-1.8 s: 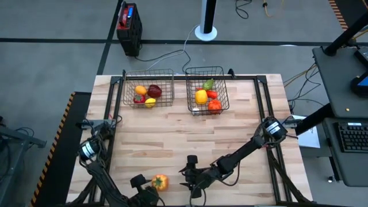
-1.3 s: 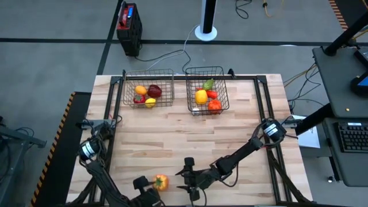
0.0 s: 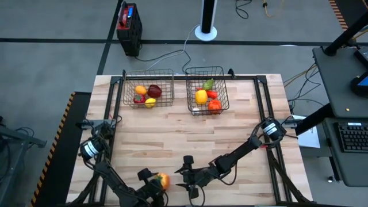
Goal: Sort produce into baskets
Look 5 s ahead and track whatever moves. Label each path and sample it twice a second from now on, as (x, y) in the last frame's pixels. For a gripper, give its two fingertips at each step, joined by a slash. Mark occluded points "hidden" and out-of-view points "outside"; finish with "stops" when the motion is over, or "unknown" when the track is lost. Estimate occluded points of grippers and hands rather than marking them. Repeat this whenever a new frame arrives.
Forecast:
red-yellow apple: (162, 181) (164, 182) (164, 170) (164, 149) (166, 122) (167, 91) (166, 81) (164, 93) hidden (164, 97) (164, 97)
robot's left gripper: (158, 173)/(165, 188) (161, 174)/(168, 188) (159, 166)/(167, 179) (161, 140)/(170, 153) (159, 120)/(169, 132) (161, 86)/(169, 97) (159, 79)/(167, 89) (162, 81)/(169, 93) (163, 84)/(170, 96) (172, 110)/(177, 127) (165, 108)/(170, 125)
robot's right gripper: (176, 184)/(175, 173) (178, 182)/(177, 172) (187, 169)/(187, 159) (194, 142)/(193, 133) (201, 137)/(200, 127) (202, 142)/(201, 133) (203, 145)/(202, 135) (204, 144)/(202, 135) (203, 144)/(201, 134) (198, 144)/(197, 134) (193, 127)/(192, 118)

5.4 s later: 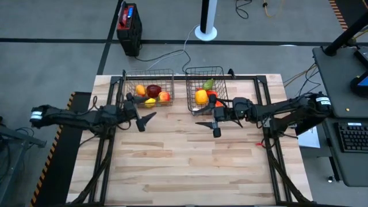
robot's left gripper: (151, 99)/(156, 113) (145, 99)/(148, 114) (139, 99)/(142, 114) (142, 103)/(145, 117) (143, 104)/(147, 117) stops
robot's right gripper: (195, 122)/(194, 113) (210, 116)/(209, 108) (227, 113)/(227, 104) (231, 117)/(230, 108) (229, 122)/(228, 114) (229, 121)/(228, 115) (229, 124)/(228, 117) (232, 125)/(231, 118) (231, 122)/(231, 114) stops

